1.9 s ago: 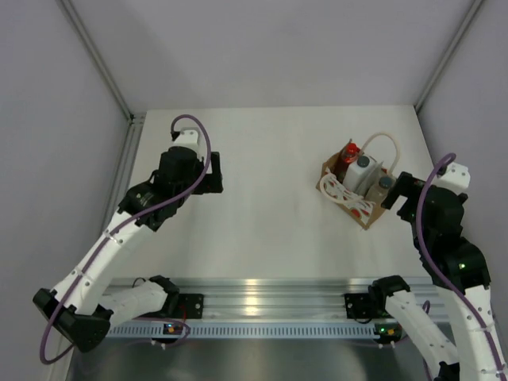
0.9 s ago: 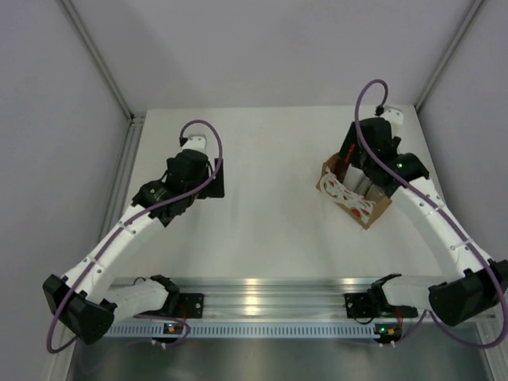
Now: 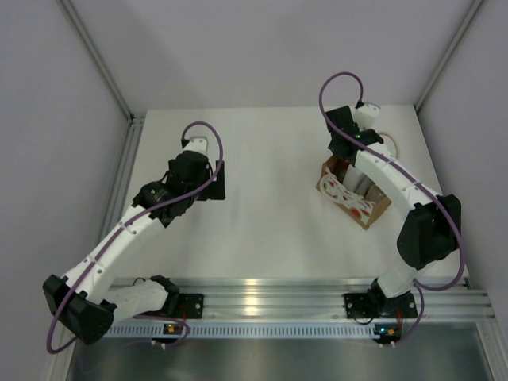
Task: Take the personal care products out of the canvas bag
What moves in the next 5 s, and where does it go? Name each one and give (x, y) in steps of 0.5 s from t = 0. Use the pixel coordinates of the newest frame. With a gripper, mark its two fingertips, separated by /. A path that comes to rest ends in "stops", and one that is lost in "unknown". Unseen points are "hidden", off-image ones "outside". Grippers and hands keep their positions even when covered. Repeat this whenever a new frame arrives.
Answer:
robot's right gripper: (341, 145)/(354, 151) (343, 150)/(354, 156) (344, 150)/(354, 156) (341, 151)/(352, 158) (342, 152)/(352, 158) (341, 152)/(351, 158) (337, 154)/(348, 161) (337, 156)/(348, 162) (337, 155)/(348, 161) (337, 154)/(349, 160) (341, 145)/(354, 150)

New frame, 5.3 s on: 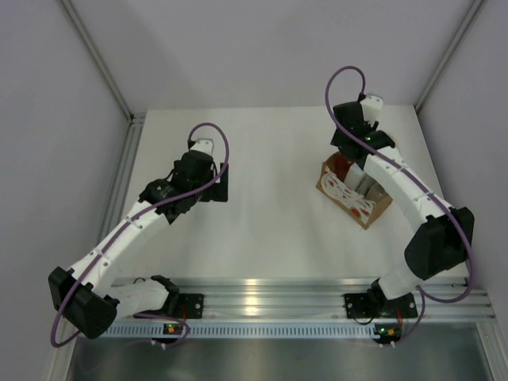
red bottle: (345, 160) (348, 147) (338, 136) (302, 144) (274, 153) (264, 155) stops
robot's left gripper: (195, 188)/(225, 190) (195, 188)/(224, 190) (195, 187)/(224, 189) (192, 186)/(222, 188) (191, 186)/(220, 187) stops
robot's right gripper: (343, 138)/(356, 143) (343, 128)/(357, 132) (334, 114)/(349, 116) (290, 135)/(303, 134) (259, 147)/(270, 143) (254, 151)/(266, 148) (250, 142)/(275, 135) (272, 131)/(299, 128) (333, 139)/(359, 150) (351, 146)/(372, 159) (350, 156)/(368, 167)

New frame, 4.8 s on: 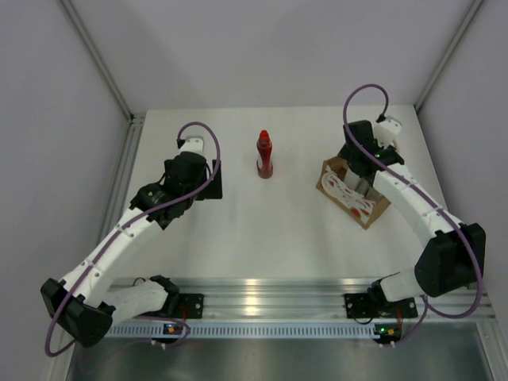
white bottle with dark cap: (357, 175) (357, 175) (356, 175) (356, 172) (357, 165) (355, 149) (317, 137) (292, 151) (290, 156) stops
robot's right gripper: (351, 152)/(369, 164) (349, 162)/(366, 173) (352, 169)/(362, 175) (352, 164)/(362, 170) (356, 155)/(367, 160) (350, 135)/(363, 139) (309, 126)/(322, 126) (284, 144)/(296, 143) (282, 154)/(293, 152) (276, 149)/(299, 145) (315, 122)/(344, 124)

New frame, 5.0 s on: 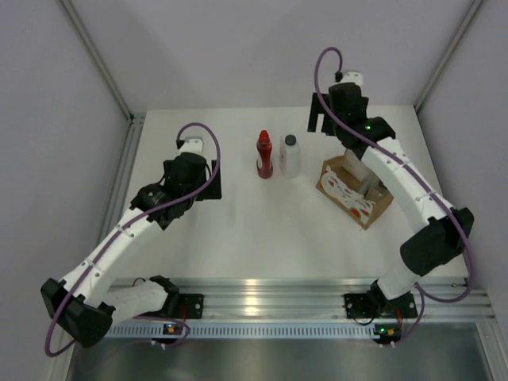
white squeeze tube: (368, 181) (368, 181) (368, 181) (368, 181) (367, 179) (367, 178) (364, 173) (339, 148) (273, 144) (240, 161) (232, 165)
robot's left gripper: (186, 185)/(216, 185) (188, 185)/(218, 186) (188, 185)/(218, 186) (188, 186)/(218, 186) (189, 186)/(219, 186) (190, 186)/(220, 187) (190, 186)/(220, 187) (186, 185)/(216, 185) (169, 182)/(201, 178) (157, 183)/(189, 175) (157, 183)/(189, 175)
robot's right gripper: (315, 122)/(344, 124) (366, 154)/(386, 161) (365, 168)/(378, 174) (361, 171)/(371, 176) (363, 169)/(368, 172) (364, 170)/(369, 172) (365, 161)/(370, 163) (346, 132)/(351, 132) (271, 136)/(275, 134) (235, 157)/(239, 156) (223, 165)/(236, 157)

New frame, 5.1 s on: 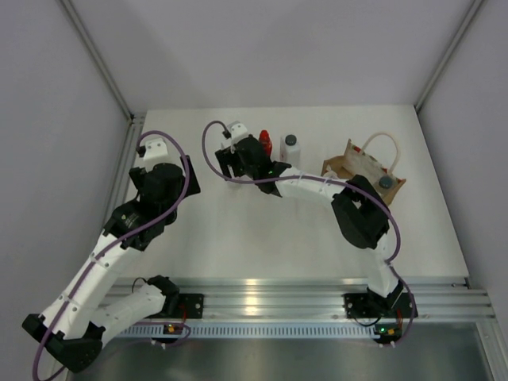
robot's left gripper: (157, 183)/(189, 175) (172, 183)/(203, 178) (223, 182)/(251, 184) (283, 163)/(311, 170) (316, 157)/(334, 161) (328, 163)/(329, 164) stops
robot's right gripper: (220, 166)/(238, 156) (237, 150)/(260, 140) (345, 158)/(372, 165) (377, 177)/(402, 189) (382, 183)/(408, 194) (375, 183)/(399, 193) (372, 183)/(389, 190) (375, 179)/(390, 186) (377, 173)/(392, 181) (378, 174)/(393, 181) (375, 178)/(389, 186)

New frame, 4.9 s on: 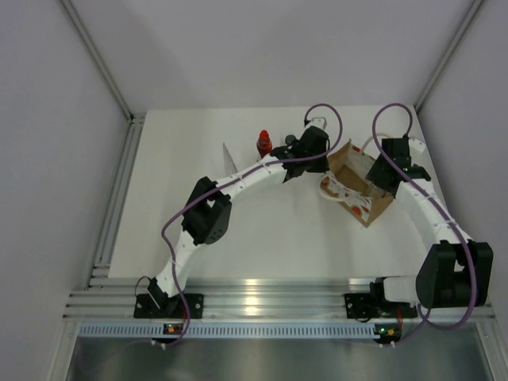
clear bottle with dark cap: (379, 188) (378, 188) (376, 187) (376, 185) (374, 183) (372, 180) (371, 179) (372, 180) (372, 178) (374, 173) (373, 164)
robot's right gripper: (375, 177)/(389, 185) (375, 177)/(386, 184) (373, 177)/(384, 183) (372, 177)/(383, 183) (372, 172)/(383, 178) (371, 167)/(382, 173) (371, 164)/(382, 170) (370, 172)/(380, 178) (371, 167)/(383, 173) (373, 161)/(385, 167) (373, 151)/(385, 157)

